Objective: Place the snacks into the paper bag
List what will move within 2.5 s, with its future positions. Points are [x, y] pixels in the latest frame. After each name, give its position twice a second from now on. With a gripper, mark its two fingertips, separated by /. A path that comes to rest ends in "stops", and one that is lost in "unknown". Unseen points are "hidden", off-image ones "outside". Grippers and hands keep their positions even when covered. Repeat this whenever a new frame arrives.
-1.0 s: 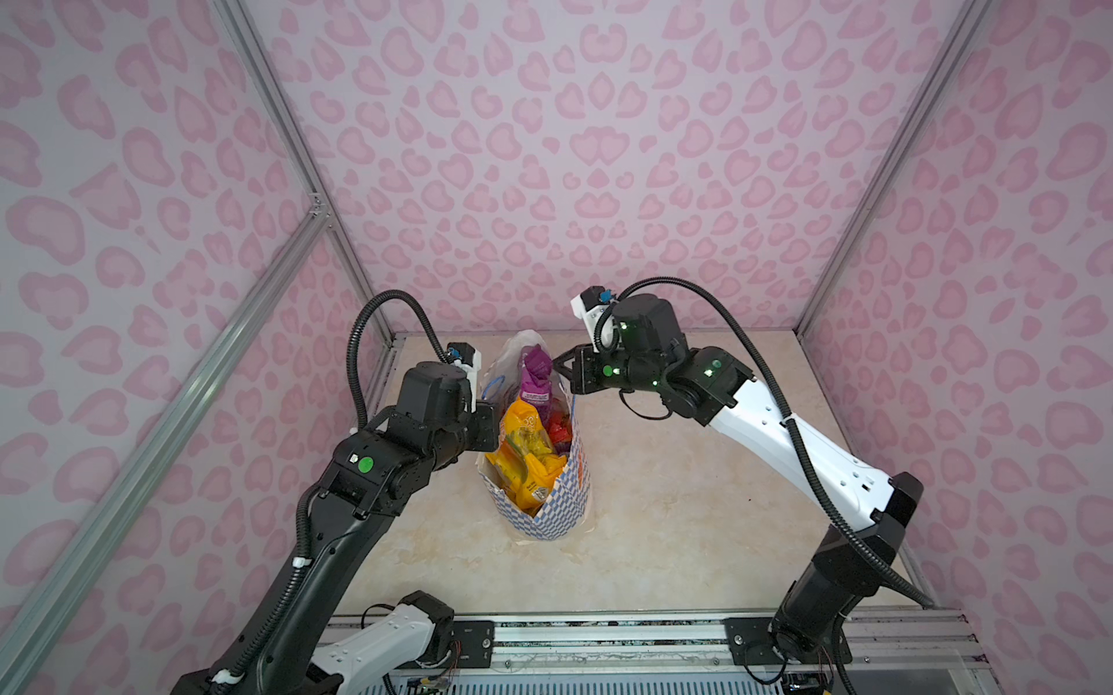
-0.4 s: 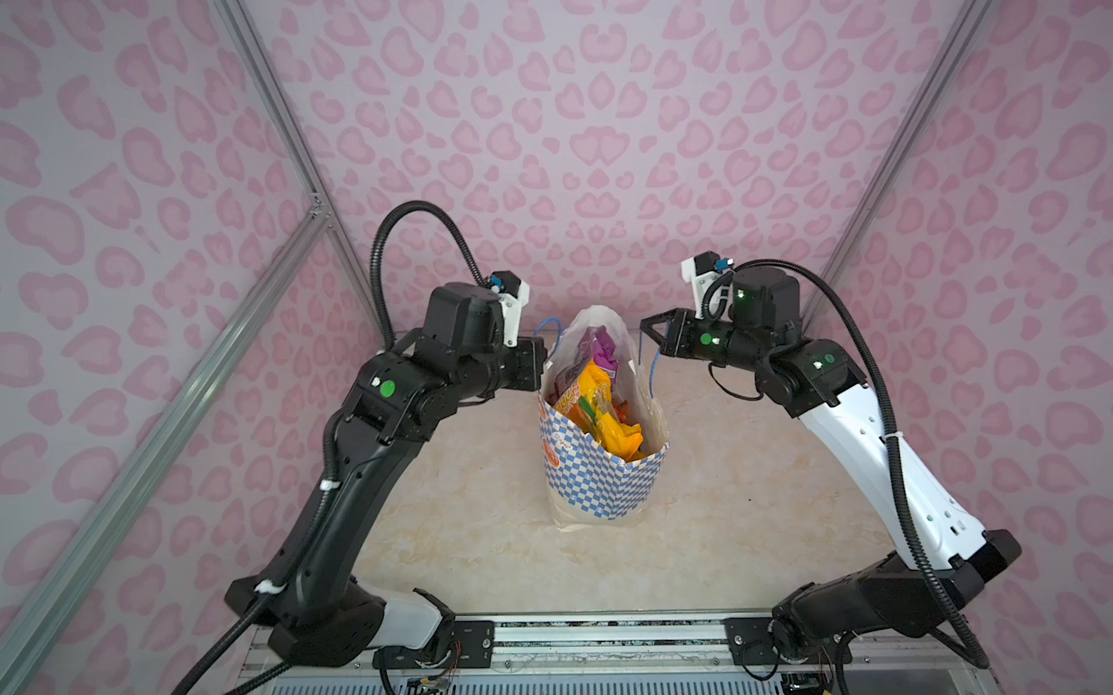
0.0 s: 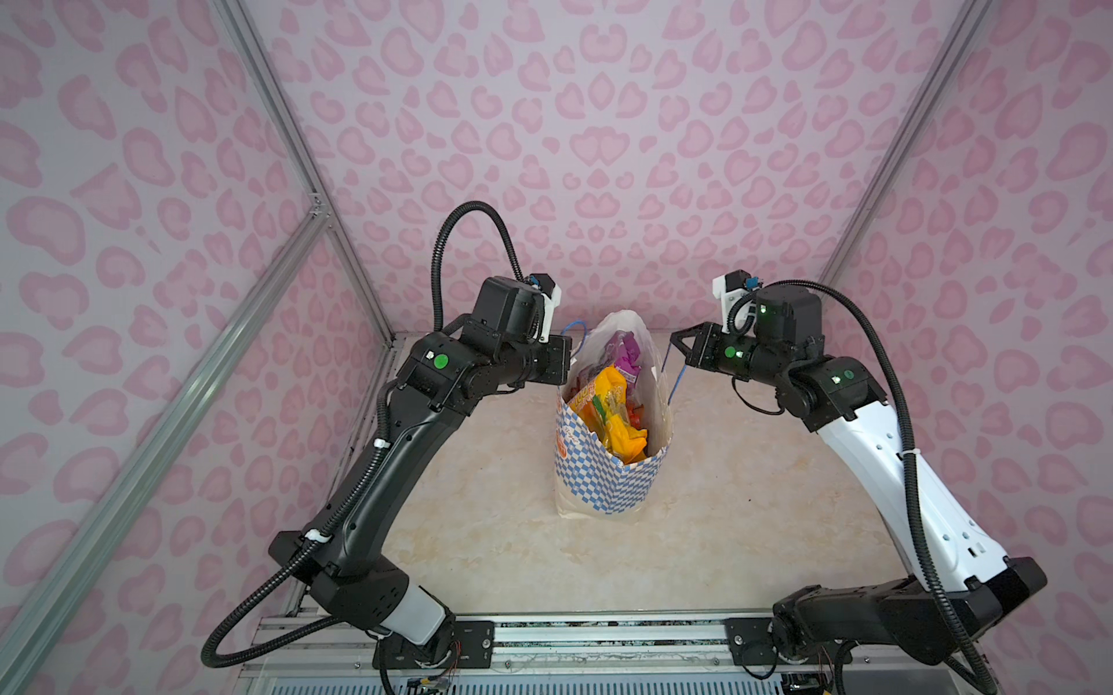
yellow snack packet: [612, 415] [588, 434] stops
robot's left gripper: [567, 353]/[567, 353] [567, 376]/[567, 376] [555, 372]/[582, 373] [529, 355]/[577, 359] [422, 402]/[475, 386] [388, 464]/[430, 439]
robot's right gripper: [671, 336]/[673, 336] [675, 367]/[676, 368] [670, 358]/[691, 363] [663, 338]/[703, 341] [743, 366]/[793, 381] [760, 426]/[806, 443]

